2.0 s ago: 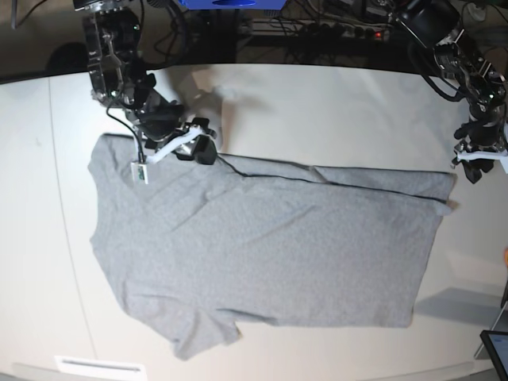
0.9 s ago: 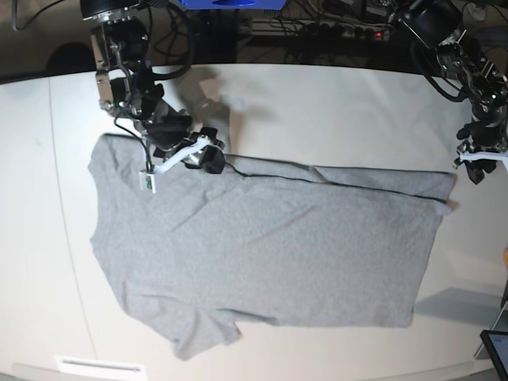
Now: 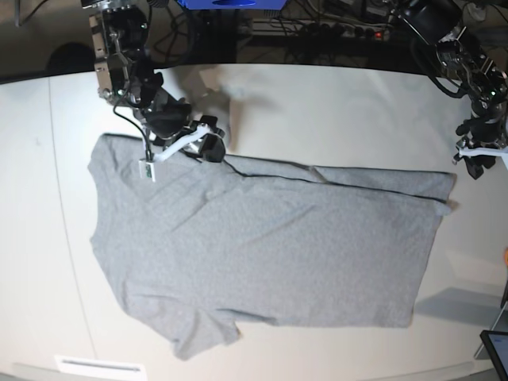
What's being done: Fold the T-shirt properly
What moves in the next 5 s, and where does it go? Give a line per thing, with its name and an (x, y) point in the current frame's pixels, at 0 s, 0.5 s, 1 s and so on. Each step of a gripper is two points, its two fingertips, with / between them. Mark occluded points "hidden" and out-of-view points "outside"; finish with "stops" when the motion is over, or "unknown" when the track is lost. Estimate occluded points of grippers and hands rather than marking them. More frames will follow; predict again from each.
robot's left gripper: (480, 167)/(470, 175) (480, 167)/(470, 175) (483, 168)/(472, 176) (483, 168)/(472, 176) (482, 163)/(471, 171) (482, 163)/(471, 172) (481, 159)/(470, 168) (481, 159)/(470, 167) (480, 150)/(468, 158) (468, 167)/(467, 167) (445, 172)/(445, 172)
robot's right gripper: (218, 159)/(202, 155) (223, 167)/(207, 163) (218, 167)/(217, 167) (225, 203)/(224, 202) (223, 220)/(222, 219) (222, 234)/(221, 234) (233, 231)/(232, 231) (219, 235)/(213, 235) (236, 220)/(229, 223) (287, 168)/(286, 168) (306, 163)/(306, 163)

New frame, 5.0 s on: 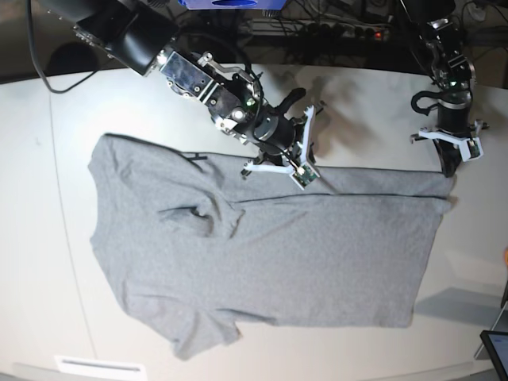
robot's left gripper: (445, 172)/(445, 172) (453, 187)/(452, 187) (451, 178)/(451, 178) (437, 167)/(437, 167) (452, 186)/(452, 186) (440, 182)/(440, 182) (443, 177)/(443, 177) (448, 172)/(447, 172) (450, 180)/(450, 180) (444, 181)/(444, 181) (446, 179)/(445, 179)
robot's right gripper: (306, 163)/(306, 163) (319, 169)/(319, 169) (323, 171)/(323, 171) (321, 169)/(320, 169) (320, 167)/(320, 168) (322, 165)/(321, 165) (327, 180)/(326, 180) (319, 190)/(319, 190) (313, 193)/(313, 193) stops

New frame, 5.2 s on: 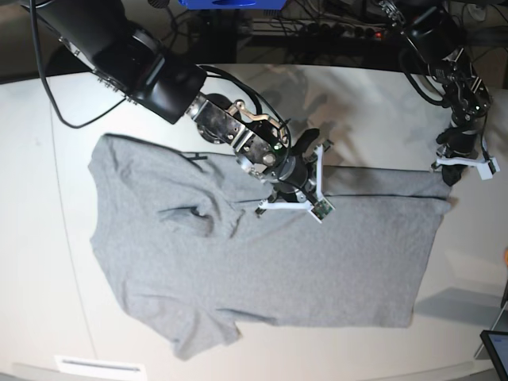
robot's left gripper: (445, 179)/(445, 179) (445, 178)/(445, 178) (445, 177)/(445, 177) (445, 177)/(445, 177) (445, 176)/(444, 176) (445, 176)/(444, 176) (445, 176)/(444, 176) (444, 176)/(444, 176) (445, 176)/(445, 176) (445, 173)/(445, 173) (447, 167)/(447, 167)
robot's right gripper: (311, 199)/(311, 199) (306, 207)/(306, 208) (307, 224)/(306, 224) (321, 212)/(321, 213) (323, 194)/(323, 194) (324, 210)/(324, 211) (325, 208)/(325, 208) (318, 202)/(318, 202) (310, 215)/(310, 215) (304, 235)/(303, 235) (308, 255)/(308, 255)

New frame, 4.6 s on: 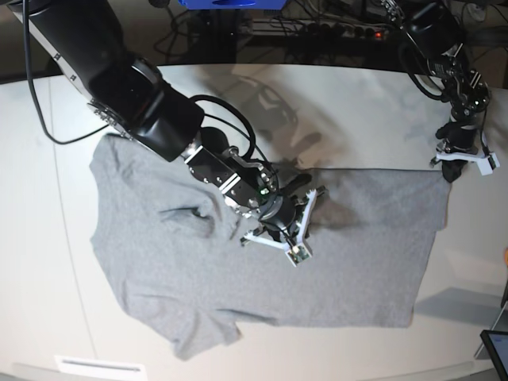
grey T-shirt: (258, 241) (258, 241) (258, 241) (258, 241) (258, 241) (258, 241) (258, 238) (257, 234) (253, 227) (247, 210) (242, 196)
robot's left gripper: (445, 173)/(445, 173) (450, 167)/(450, 167) (456, 205)/(440, 208) (440, 206)/(421, 208) (441, 199)/(423, 203) (433, 207)/(415, 210) (411, 199)/(392, 199) (424, 183)/(406, 182) (413, 176)/(395, 174) (405, 150)/(386, 146) (404, 133)/(385, 129)
robot's right gripper: (302, 237)/(302, 237) (304, 260)/(303, 260) (224, 246)/(217, 246) (186, 206)/(173, 203) (155, 202)/(140, 201) (161, 194)/(146, 191) (154, 184)/(140, 181) (137, 176)/(123, 173) (119, 167)/(106, 163) (108, 151)/(94, 147) (93, 137)/(80, 133)

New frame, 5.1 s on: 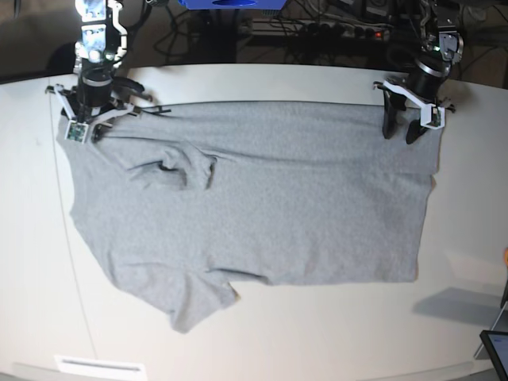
grey T-shirt: (241, 194) (236, 191) (234, 184) (233, 178) (231, 176) stops
robot's left gripper: (403, 133)/(384, 128) (389, 129)/(370, 124) (387, 110)/(367, 104) (387, 104)/(367, 98) (386, 103)/(366, 97) (384, 107)/(364, 100) (388, 109)/(367, 101) (447, 153)/(424, 150) (460, 186)/(438, 183) (461, 198)/(441, 193) (450, 183)/(429, 179)
robot's right gripper: (90, 136)/(77, 132) (80, 134)/(68, 129) (79, 128)/(66, 123) (78, 122)/(65, 118) (73, 116)/(61, 111) (69, 116)/(57, 110) (65, 129)/(52, 123) (73, 163)/(59, 158) (79, 243)/(64, 242) (54, 252)/(42, 253) (55, 236)/(45, 235)

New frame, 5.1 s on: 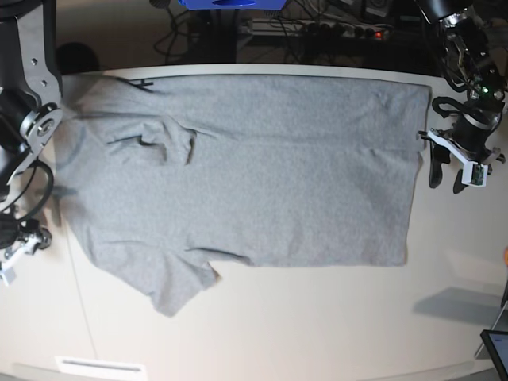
robot's left gripper: (451, 185)/(431, 180) (442, 195)/(421, 188) (443, 190)/(423, 183) (444, 198)/(424, 192) (446, 198)/(425, 192) (448, 205)/(428, 200) (463, 225)/(445, 225) (456, 247)/(433, 254) (424, 259)/(401, 265) (414, 251)/(393, 260) (399, 254)/(378, 262)
robot's right gripper: (49, 242)/(40, 239) (71, 257)/(62, 254) (80, 266)/(68, 257) (73, 256)/(56, 244) (88, 255)/(70, 243) (102, 255)/(85, 245) (96, 244)/(94, 243) stops

